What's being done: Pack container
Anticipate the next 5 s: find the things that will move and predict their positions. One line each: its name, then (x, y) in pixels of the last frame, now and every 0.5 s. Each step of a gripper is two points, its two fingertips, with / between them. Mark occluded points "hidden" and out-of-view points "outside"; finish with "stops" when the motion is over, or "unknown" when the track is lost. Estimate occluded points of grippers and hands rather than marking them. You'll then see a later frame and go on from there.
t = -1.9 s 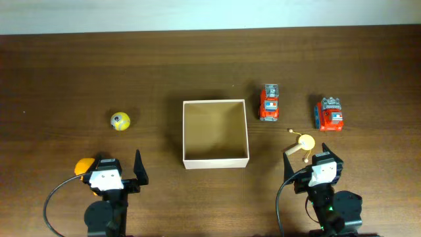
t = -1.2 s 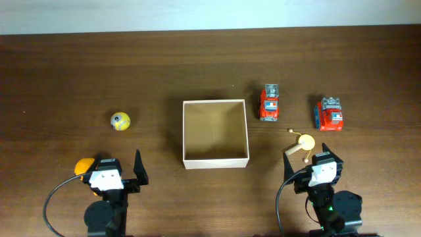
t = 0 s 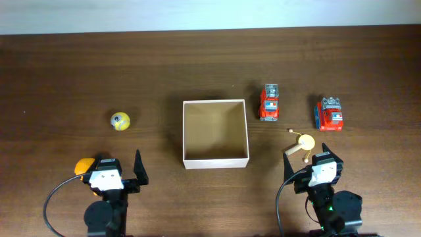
robot's right gripper: (285, 154)/(319, 145) (285, 154)/(319, 145) (285, 152)/(319, 143) (284, 152)/(318, 143) (291, 152)/(327, 143) (295, 146)/(332, 136) (272, 141)/(301, 130) (280, 118)/(312, 114) (291, 64)/(325, 67) (284, 78)/(314, 81) (281, 69)/(311, 71)

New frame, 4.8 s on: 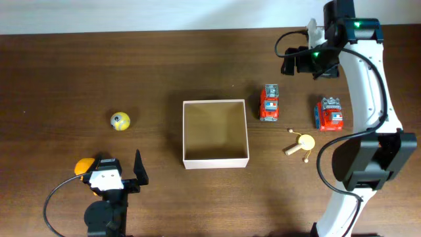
robot's right gripper: (282, 70)/(311, 71) (270, 76)/(298, 78) (260, 78)/(289, 81) (259, 93)/(287, 98) (256, 102)/(283, 103) (257, 101)/(280, 101) (258, 102)/(280, 102) (262, 106)/(284, 105) (266, 106)/(282, 105) (266, 106)/(281, 105) (266, 98)/(280, 97)

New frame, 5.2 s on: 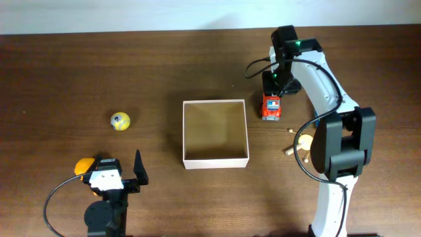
red toy truck with grey ladder: (271, 103) (271, 103) (271, 103) (271, 103) (272, 104) (273, 105) (274, 97) (272, 89) (250, 91) (221, 101) (209, 121)
robot's right gripper: (266, 93)/(280, 92) (264, 91)/(281, 90) (264, 99)/(281, 98) (263, 100)/(279, 98) (264, 104)/(277, 103) (265, 104)/(277, 103) (266, 94)/(278, 93) (271, 80)/(284, 79) (239, 89)/(252, 88) (198, 101)/(212, 99) (198, 107)/(211, 106)

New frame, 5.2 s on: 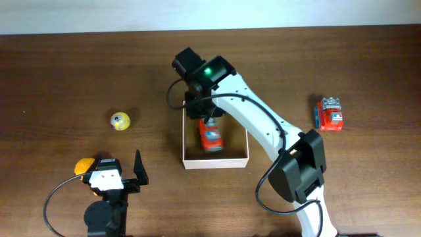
red toy truck with grey ladder: (210, 134) (218, 144) (218, 144) (218, 144) (219, 144) (217, 143) (216, 142) (218, 142) (217, 142) (219, 141) (219, 137)
robot's right gripper: (196, 114)/(209, 113) (190, 114)/(205, 112) (203, 131)/(221, 126) (212, 141)/(231, 135) (213, 147)/(231, 140) (206, 141)/(223, 134) (200, 134)/(217, 127) (207, 136)/(221, 130) (202, 130)/(215, 125) (213, 131)/(223, 127) (211, 126)/(221, 122)

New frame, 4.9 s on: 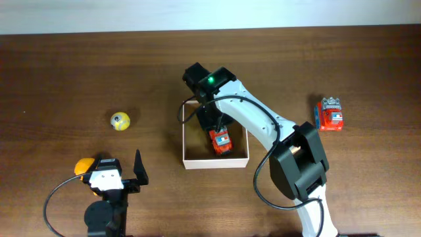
red toy truck with grey ladder: (220, 138) (209, 131) (200, 126) (196, 125) stops
robot's right gripper: (212, 127)/(221, 123) (203, 118)/(213, 115) (194, 113)/(204, 113) (188, 113)/(205, 112) (187, 113)/(206, 113) (189, 116)/(211, 114) (212, 97)/(236, 93) (297, 81)/(324, 83) (336, 84)/(364, 87) (320, 107)/(347, 109) (313, 112)/(341, 113)

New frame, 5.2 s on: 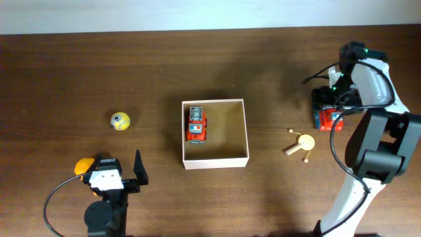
red toy truck with blue side: (329, 115) (329, 115) (329, 115) (329, 115) (328, 115) (327, 116) (328, 116) (329, 110) (323, 93) (275, 81) (236, 94)
robot's right gripper: (314, 112)/(342, 114) (315, 113)/(342, 112) (315, 113)/(342, 112) (315, 113)/(340, 112) (316, 117)/(336, 116) (316, 117)/(335, 117) (317, 119)/(334, 119) (318, 112)/(335, 112) (317, 91)/(335, 91) (261, 82)/(279, 77) (218, 99)/(236, 93)

